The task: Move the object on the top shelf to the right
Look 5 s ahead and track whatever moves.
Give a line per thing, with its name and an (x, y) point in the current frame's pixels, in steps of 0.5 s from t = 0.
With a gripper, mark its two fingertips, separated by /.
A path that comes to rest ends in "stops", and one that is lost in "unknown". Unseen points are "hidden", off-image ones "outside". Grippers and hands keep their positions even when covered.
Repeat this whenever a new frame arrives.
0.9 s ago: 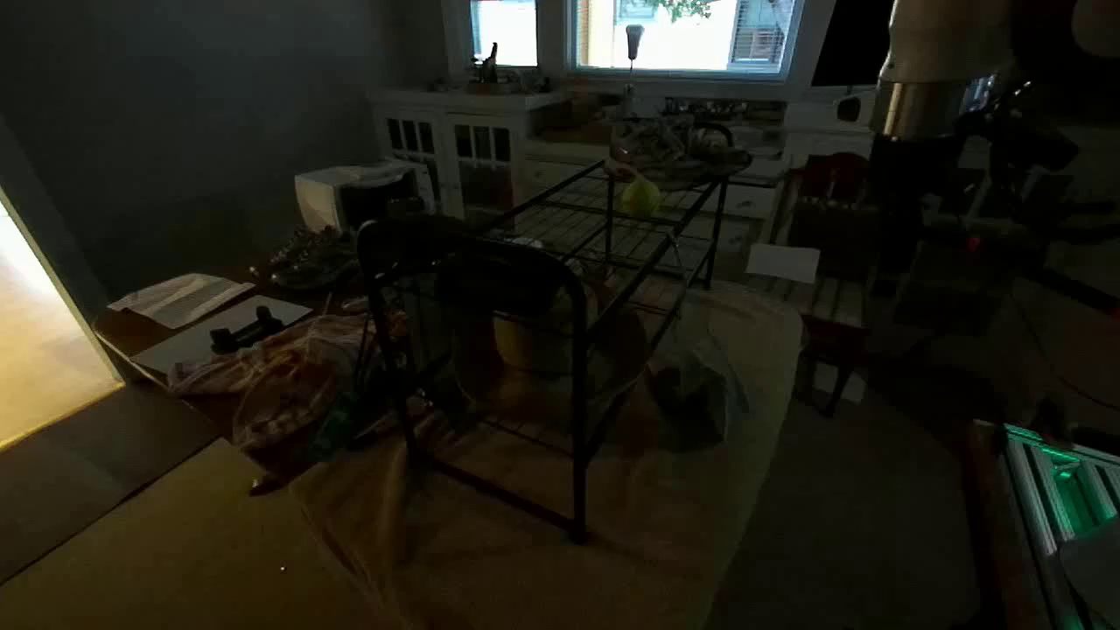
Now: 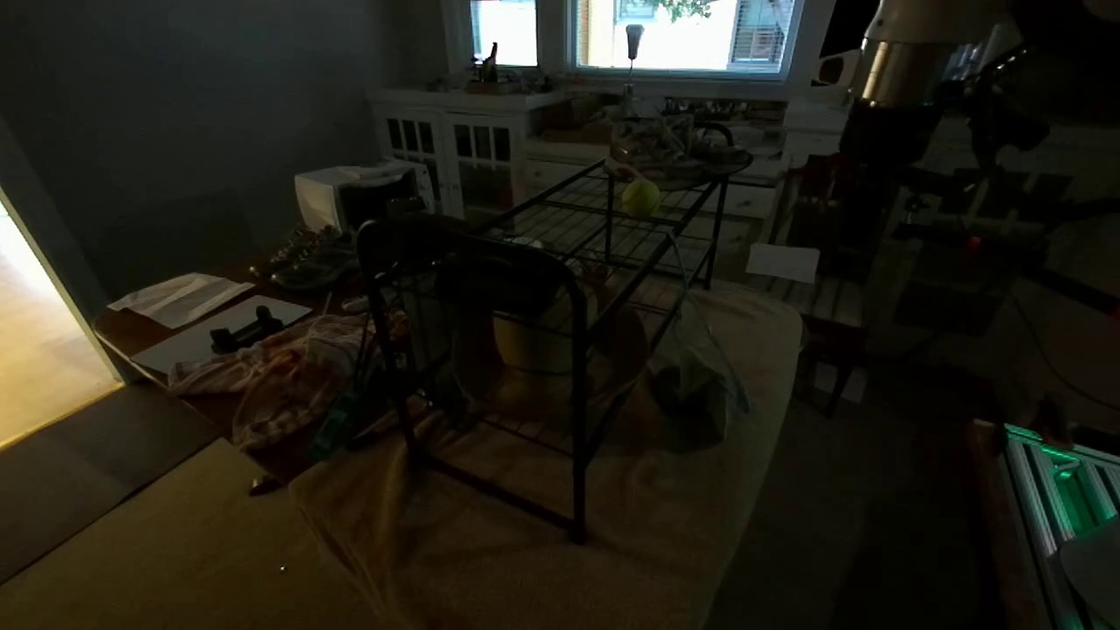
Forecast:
gripper: (843, 236)/(838, 270) (745, 226)/(723, 251) (654, 192)/(634, 194) (590, 180)/(590, 180) (577, 189)/(577, 188) (575, 197)/(574, 197) (561, 218)/(560, 217) (529, 234)/(529, 234) (503, 244)/(503, 244) stops

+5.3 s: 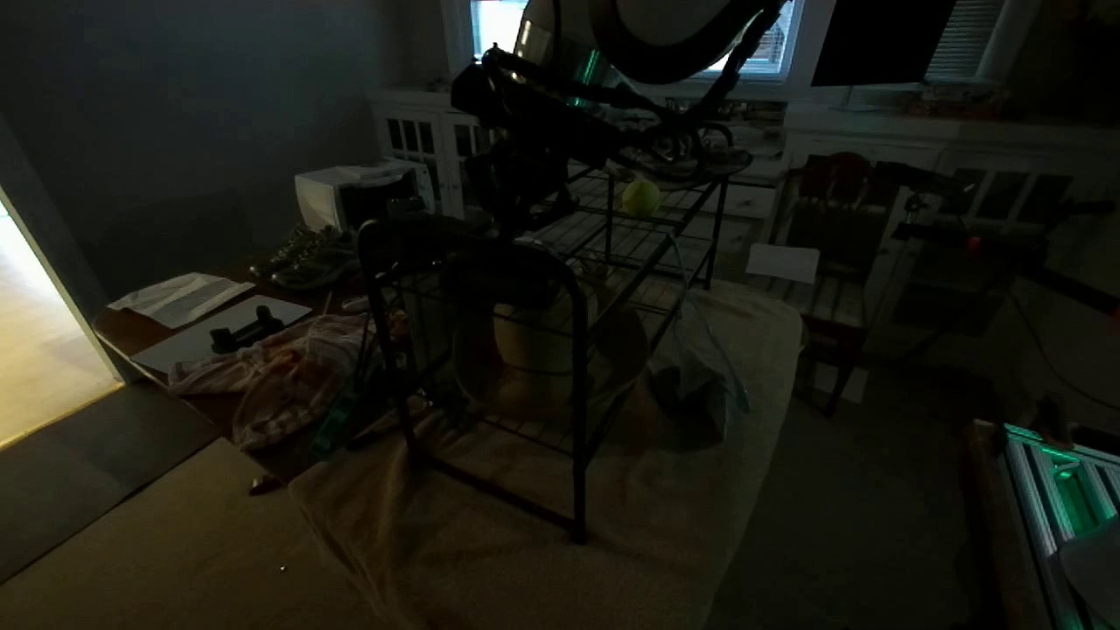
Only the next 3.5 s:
gripper: (504, 250)/(503, 250) (509, 248)/(509, 247) (518, 243)/(518, 243) (517, 243)/(516, 243) (514, 246)/(513, 246) (508, 243)/(507, 242) (533, 209)/(521, 206) (683, 141)/(620, 136)

